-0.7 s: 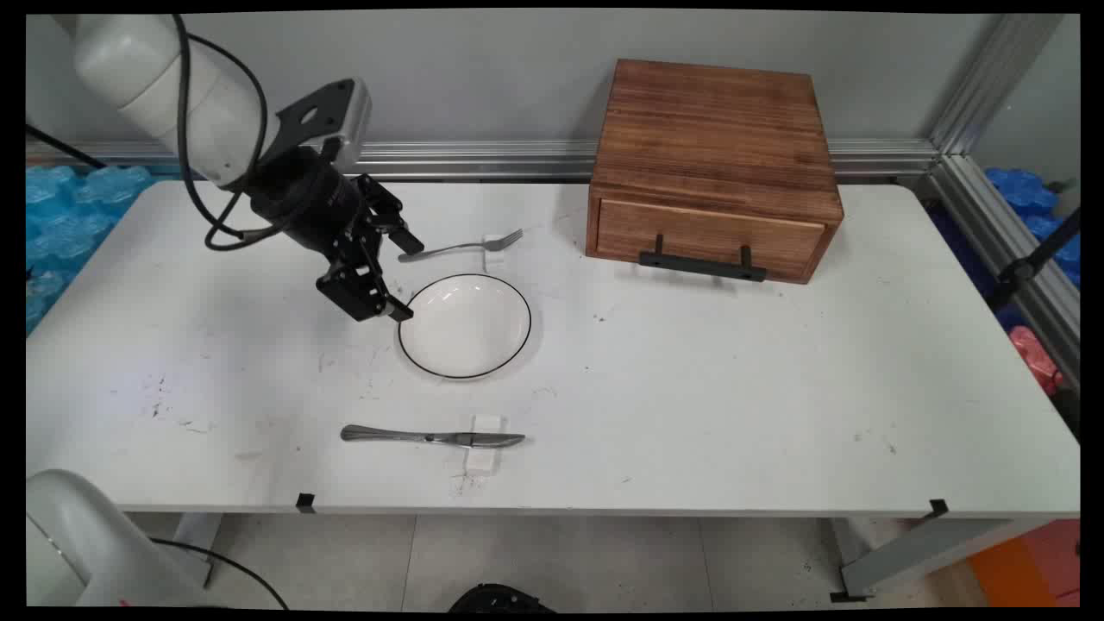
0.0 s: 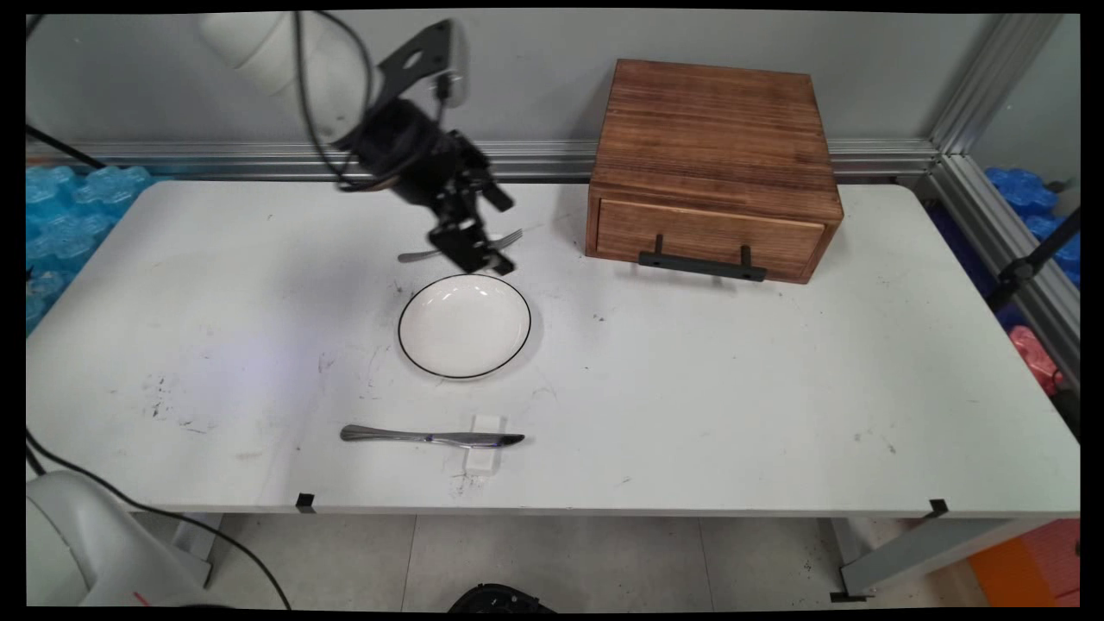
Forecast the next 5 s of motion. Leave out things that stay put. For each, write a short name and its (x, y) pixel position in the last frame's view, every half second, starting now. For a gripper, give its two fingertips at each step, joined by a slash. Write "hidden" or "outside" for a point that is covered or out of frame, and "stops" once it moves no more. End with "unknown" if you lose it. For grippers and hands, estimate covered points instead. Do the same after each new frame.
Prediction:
wooden drawer with black handle: (707, 178) (707, 178) (707, 178) (707, 178) (707, 178) (707, 178) (707, 178) (707, 178) (707, 180) (707, 191) (708, 206)
black robot gripper: (511, 205)/(511, 269) (583, 210)/(581, 267) (655, 215)/(651, 264) (689, 232)/(687, 282) (696, 245)/(694, 297) (697, 255)/(697, 307) (697, 260)/(697, 313) (696, 264)/(696, 317) (695, 273)/(695, 327) (692, 288)/(691, 345) (686, 308)/(684, 368)

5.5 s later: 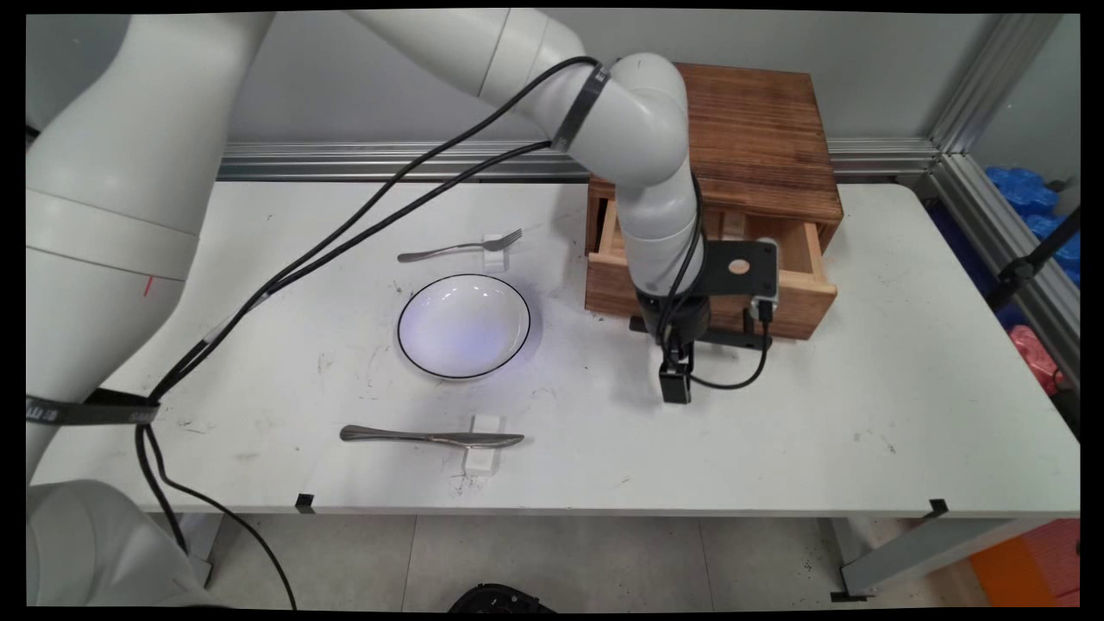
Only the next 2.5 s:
wooden drawer with black handle: (709, 223) (709, 243) (709, 260) (710, 276) (711, 290) (711, 302)
black robot gripper: (678, 331)/(676, 393) (671, 357)/(669, 421) (666, 379)/(664, 447) (665, 403)/(663, 473) (667, 425)/(665, 497) (669, 442)/(667, 515)

